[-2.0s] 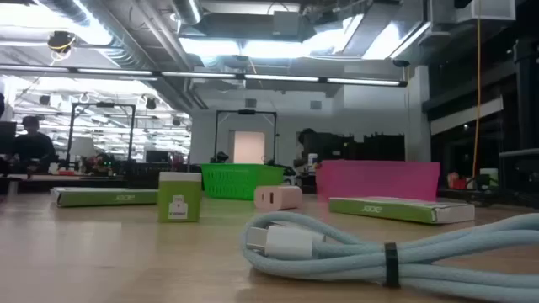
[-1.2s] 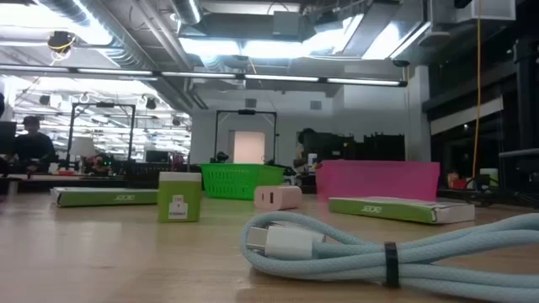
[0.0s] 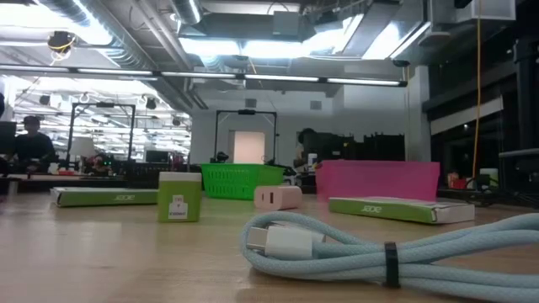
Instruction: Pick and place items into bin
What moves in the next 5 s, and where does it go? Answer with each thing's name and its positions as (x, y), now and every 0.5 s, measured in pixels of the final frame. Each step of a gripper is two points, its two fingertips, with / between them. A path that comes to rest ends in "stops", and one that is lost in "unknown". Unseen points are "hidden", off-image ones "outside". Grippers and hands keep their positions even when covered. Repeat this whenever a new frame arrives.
robot's left gripper: outside outside outside outside outside outside outside outside (144, 19)/(143, 18) (145, 53)/(145, 53) (145, 53)/(145, 53)
robot's right gripper: outside outside outside (446, 8)/(446, 8) (423, 54)/(423, 54) (419, 82)/(419, 82) (419, 82)/(419, 82) (422, 51)/(422, 51) (422, 47)/(422, 48) (422, 49)/(422, 49) (421, 53)/(421, 53)

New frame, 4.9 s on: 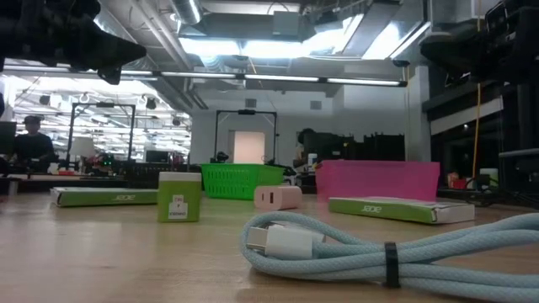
robot's left gripper: (145, 53)/(145, 52) (145, 54)/(145, 53) (146, 54)/(146, 54) (147, 57)/(147, 56) (145, 67)/(145, 67) (146, 64)/(146, 64) (147, 66)/(147, 66) (147, 66)/(147, 66) (148, 62)/(148, 62) (151, 60)/(150, 59) (152, 58)/(152, 58)
robot's right gripper: (422, 50)/(422, 50) (420, 59)/(420, 59) (410, 95)/(410, 95) (399, 88)/(399, 88) (387, 86)/(387, 86) (365, 76)/(365, 76) (322, 100)/(322, 100) (343, 125)/(343, 125) (444, 133)/(444, 133) (476, 128)/(476, 128) (486, 131)/(488, 131)

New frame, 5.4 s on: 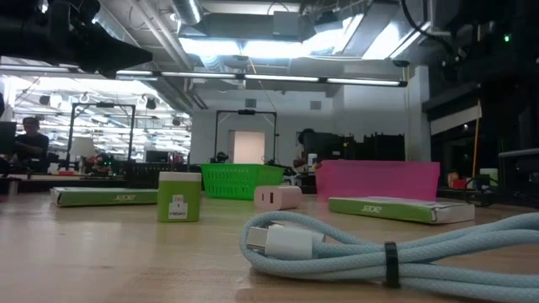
black coiled cable: (504, 198) (504, 198) (504, 198) (504, 198) (504, 198) (504, 198) (507, 197) (505, 175) (484, 146) (428, 105) (389, 75)
robot's right gripper: (495, 140)/(502, 139) (495, 145)/(507, 145) (500, 152)/(519, 151) (509, 174)/(529, 168) (511, 194)/(528, 184) (512, 214)/(530, 205) (511, 209)/(519, 205) (528, 198)/(530, 196) (491, 154)/(493, 155) (417, 105)/(417, 106) (370, 75)/(370, 75)

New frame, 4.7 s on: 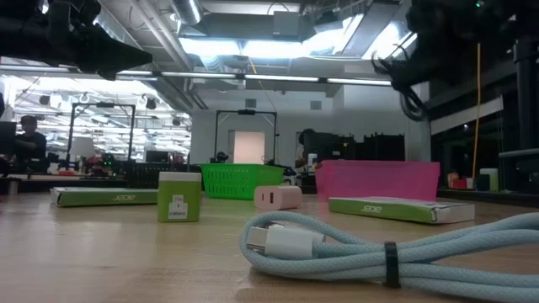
black coiled cable: (401, 84) (381, 69) (375, 75) (373, 100) (371, 127) (373, 145) (375, 163) hidden hidden hidden hidden
robot's left gripper: (152, 60)/(152, 59) (152, 60)/(152, 59) (152, 59)/(152, 59) (152, 59)/(152, 59) (152, 60)/(152, 60) (153, 62)/(153, 61) (153, 62)/(153, 61) (153, 62)/(153, 61) (151, 72)/(151, 72) (137, 65)/(137, 64) (135, 63)/(135, 62)
robot's right gripper: (394, 85)/(395, 86) (367, 65)/(367, 66) (366, 73)/(366, 73) (364, 100)/(364, 100) (364, 131)/(365, 132) (362, 152)/(363, 153) (363, 165)/(367, 165) (351, 156)/(357, 156) (302, 109)/(306, 110) (295, 63)/(294, 67) (298, 71)/(296, 75)

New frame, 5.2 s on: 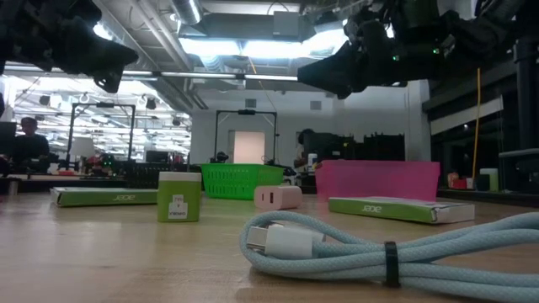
robot's left gripper: (136, 57)/(136, 56) (138, 65)/(138, 64) (145, 84)/(145, 84) (164, 99)/(164, 99) (161, 92)/(161, 92) (171, 68)/(171, 67) (185, 64)/(184, 63) (187, 80)/(185, 67) (172, 114)/(168, 98) (164, 142)/(156, 129) (160, 162)/(152, 150)
robot's right gripper: (298, 73)/(297, 78) (299, 79)/(298, 83) (299, 79)/(297, 83) (299, 79)/(297, 83) (299, 81)/(298, 84) (299, 82)/(298, 86) (301, 90)/(299, 93) (303, 98)/(301, 100) stops

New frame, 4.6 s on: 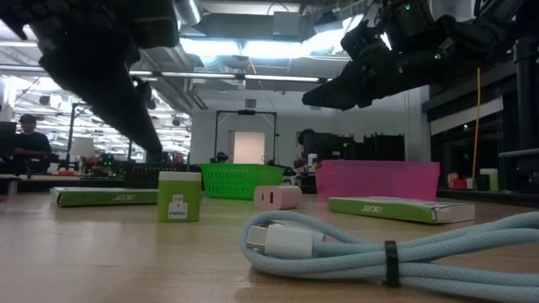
green and white charger block: (179, 197) (179, 197) (184, 197) (199, 196) (209, 195) (208, 173) (189, 99) (189, 80) (199, 81) (213, 93) (223, 97)
robot's left gripper: (159, 150)/(151, 139) (163, 165)/(155, 153) (185, 211)/(179, 207) (203, 198)/(204, 194) (205, 198)/(202, 199) (207, 170)/(200, 170) (188, 105)/(182, 102) (187, 79)/(181, 72) (202, 86)/(199, 80) (214, 94)/(217, 90) (217, 103)/(221, 98)

